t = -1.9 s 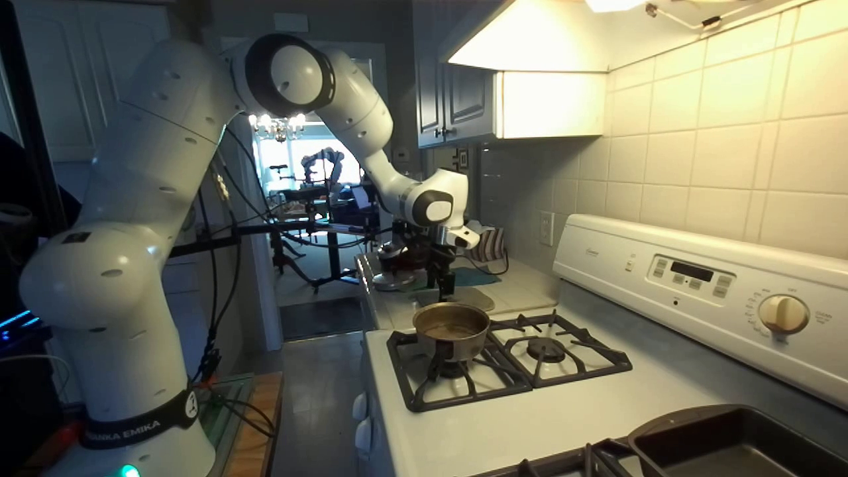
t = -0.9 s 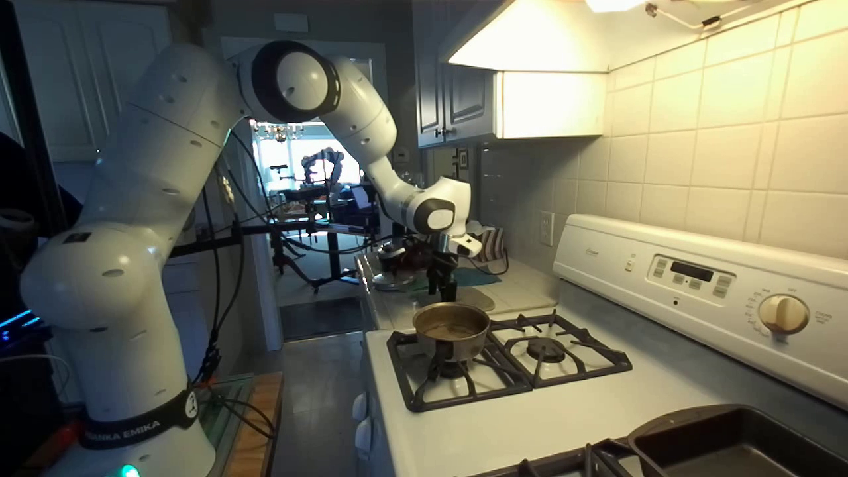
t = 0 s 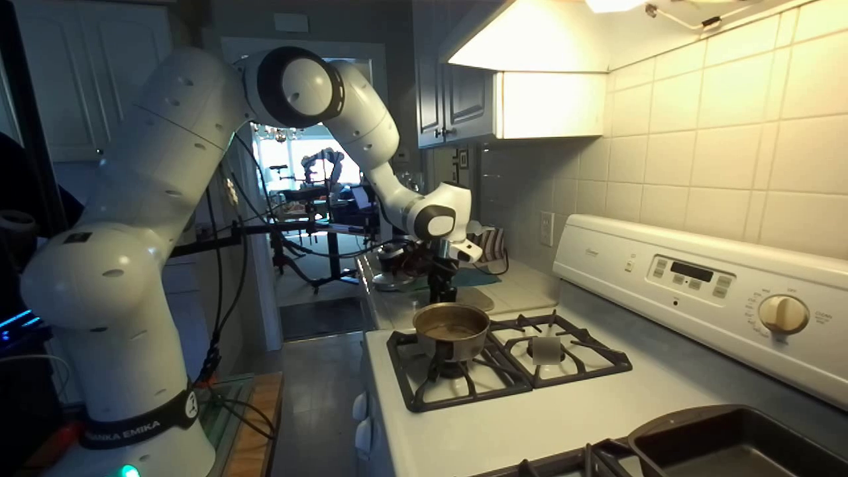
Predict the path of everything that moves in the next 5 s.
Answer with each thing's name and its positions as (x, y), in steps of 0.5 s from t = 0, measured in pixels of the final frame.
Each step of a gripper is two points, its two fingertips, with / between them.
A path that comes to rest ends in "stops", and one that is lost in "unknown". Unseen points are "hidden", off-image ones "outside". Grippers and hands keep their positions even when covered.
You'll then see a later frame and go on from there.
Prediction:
beige quilted pot holder: (461, 301) (461, 301) (461, 301) (461, 301) (461, 301) (461, 301) (472, 295) (482, 293) (485, 298) stops
gripper: (443, 317)/(434, 303) (442, 315)/(436, 306) (445, 318)/(435, 301) (444, 317)/(434, 301) (442, 315)/(437, 307) (440, 311)/(439, 309) (450, 299)/(449, 297) (463, 285)/(462, 283) (457, 284)/(457, 282) (453, 281)/(454, 279) (452, 277)/(453, 275)

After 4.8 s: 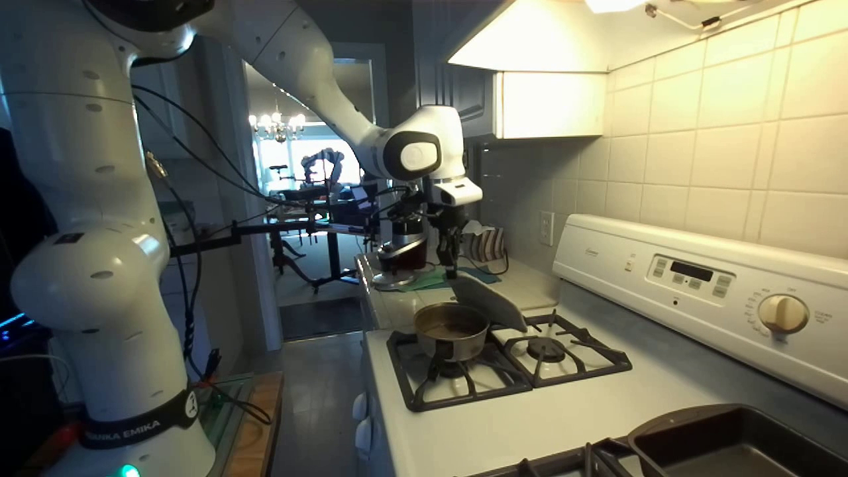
beige quilted pot holder: (488, 303) (486, 305) (484, 306) (478, 300) (472, 296) (469, 298) (466, 299) (463, 302) (459, 307) (456, 310) (454, 311)
gripper: (453, 278)/(454, 277) (449, 276)/(450, 274) (449, 273)/(451, 270) (445, 267)/(446, 265) (434, 264)/(436, 262) (428, 269)/(430, 267) (425, 273)/(427, 270) (419, 278)/(421, 276) (413, 282)/(415, 280) (407, 285)/(409, 283) (402, 289)/(404, 287)

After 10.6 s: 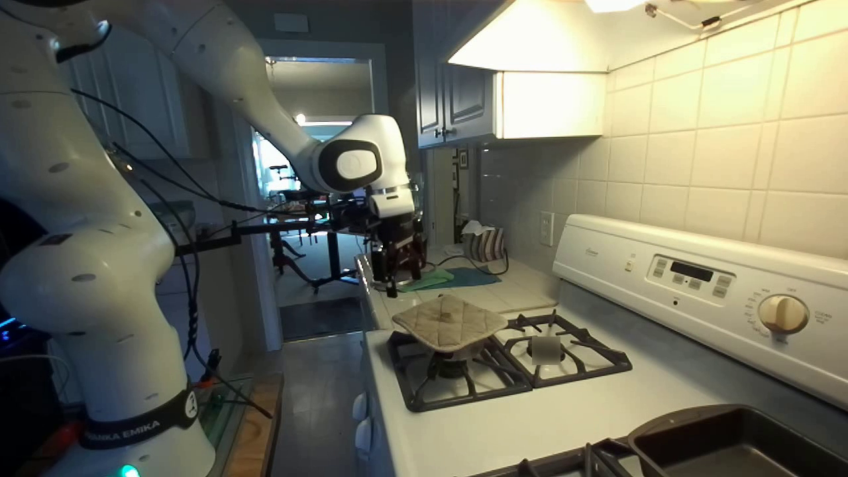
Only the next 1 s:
gripper: (395, 296)/(417, 280) (399, 279)/(417, 266) (407, 258)/(420, 249)

